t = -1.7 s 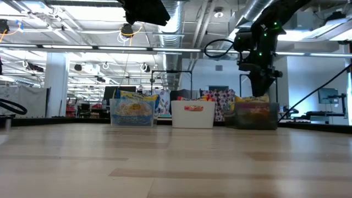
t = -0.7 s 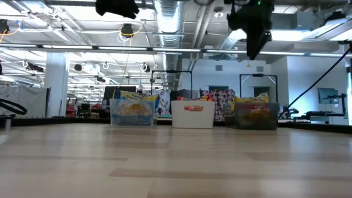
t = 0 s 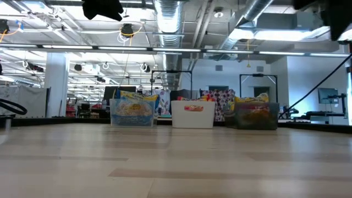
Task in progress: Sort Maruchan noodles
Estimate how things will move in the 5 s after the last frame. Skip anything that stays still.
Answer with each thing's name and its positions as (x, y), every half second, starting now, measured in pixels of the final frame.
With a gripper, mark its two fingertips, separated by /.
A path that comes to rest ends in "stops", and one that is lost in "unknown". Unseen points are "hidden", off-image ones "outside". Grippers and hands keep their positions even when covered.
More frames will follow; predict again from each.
red Maruchan ramen packet: hidden hidden hidden hidden hidden hidden hidden (287, 69) (209, 65) (190, 67) (187, 68)
robot's left gripper: (123, 18)/(123, 12) (122, 17)/(123, 10) (120, 12)/(119, 3) (120, 11)/(119, 1) (120, 11)/(119, 2) (120, 12)/(118, 2) (120, 12)/(118, 2) (120, 12)/(118, 2) (119, 12)/(118, 2) (117, 15)/(116, 5) (117, 15)/(116, 6)
robot's right gripper: (335, 30)/(336, 40) outside outside outside outside outside outside (285, 65)/(285, 65) (213, 64)/(213, 64) (195, 67)/(195, 67) (191, 68)/(191, 68)

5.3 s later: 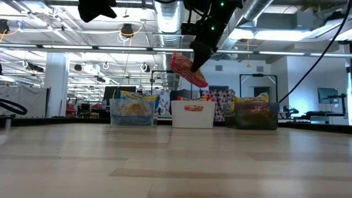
red Maruchan ramen packet: (189, 70) (195, 73) (196, 77) (196, 82) (196, 88) (197, 95) (195, 100) stops
robot's right gripper: (194, 71)/(194, 71) (201, 72)/(201, 72) (200, 79)/(200, 79) (200, 86)/(200, 86) (201, 88)/(202, 88) (200, 88)/(202, 87) (197, 93)/(200, 93) (193, 104)/(197, 104) (198, 95)/(203, 96) (210, 95)/(214, 95) (205, 97)/(209, 98)

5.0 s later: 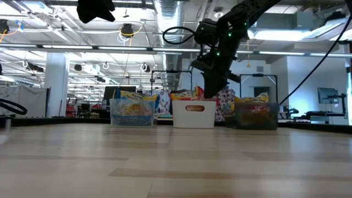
robot's left gripper: (115, 19)/(114, 10) (115, 19)/(115, 10) (115, 19)/(114, 10) (115, 19)/(114, 10) (115, 19)/(114, 10) (109, 21)/(109, 12) (95, 21)/(94, 9) (81, 20)/(79, 7) (43, 13)/outside outside outside
robot's right gripper: (205, 97)/(209, 98) (204, 106)/(208, 107) (207, 103)/(211, 103) (203, 94)/(207, 95) (198, 88)/(202, 89) (204, 89)/(208, 90) (215, 88)/(218, 89) (218, 84)/(221, 86) (228, 77)/(231, 80) (249, 61)/(253, 67) (249, 39)/(252, 50)

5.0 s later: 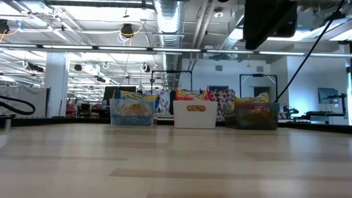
light blue Maruchan ramen packet: hidden hidden hidden hidden hidden hidden hidden (27, 87) (33, 100) (39, 113) (42, 119)
robot's left gripper: outside outside outside outside outside outside outside (12, 58)/(12, 58) (20, 57)/(20, 57) (37, 69)/(32, 66) (62, 68)/(58, 58)
robot's right gripper: (249, 39)/(252, 50) (245, 41)/(248, 51) (246, 41)/(248, 51) (246, 40)/(248, 50) (242, 36)/(245, 47) (237, 34)/(240, 45) (221, 26)/(227, 38) (206, 25)/(211, 37) (206, 53)/(211, 60) (204, 57)/(208, 63) (203, 56)/(207, 62)

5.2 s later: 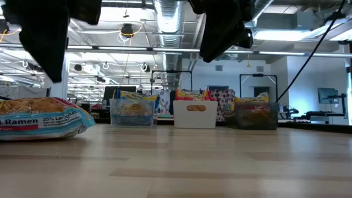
light blue Maruchan ramen packet: (42, 119) (42, 120) (48, 120) (68, 118) (108, 114) (149, 108) (163, 105) (164, 106) (165, 108) (164, 111) (170, 118)
robot's left gripper: (59, 80)/(58, 73) (54, 116)/(53, 118) (54, 124)/(54, 125) (77, 108)/(77, 108) (124, 98)/(124, 98) (161, 86)/(161, 86) (169, 81)/(169, 81) stops
robot's right gripper: (203, 56)/(208, 62) (208, 54)/(211, 60) (206, 55)/(209, 61) (218, 68)/(221, 72) (245, 45)/(247, 48) (281, 55)/(285, 60) (252, 76)/(258, 84) (232, 84)/(237, 90) (237, 69)/(240, 79) (232, 81)/(236, 93) (223, 86)/(234, 110)

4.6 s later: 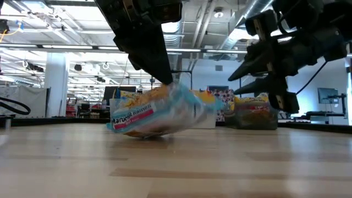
light blue Maruchan ramen packet: (164, 111) (171, 120) (171, 120) (172, 120) (172, 120) (172, 122) (180, 127) (187, 126) (194, 126) (204, 121) (226, 96)
robot's left gripper: (171, 81)/(171, 81) (170, 82)/(170, 82) (161, 86)/(161, 86) (146, 86)/(146, 86) (142, 94)/(142, 94) (140, 113)/(140, 113) (142, 139)/(142, 139) (154, 139)/(154, 139) (153, 134)/(153, 134) (145, 84)/(145, 84) (155, 49)/(155, 49)
robot's right gripper: (229, 79)/(235, 93) (221, 90)/(233, 114) (198, 100)/(209, 122) (189, 106)/(202, 125) (190, 107)/(203, 126) (193, 111)/(207, 130) (200, 118)/(215, 136) (207, 126)/(220, 139) (215, 131)/(215, 132) (226, 114)/(226, 115) (237, 76)/(237, 76)

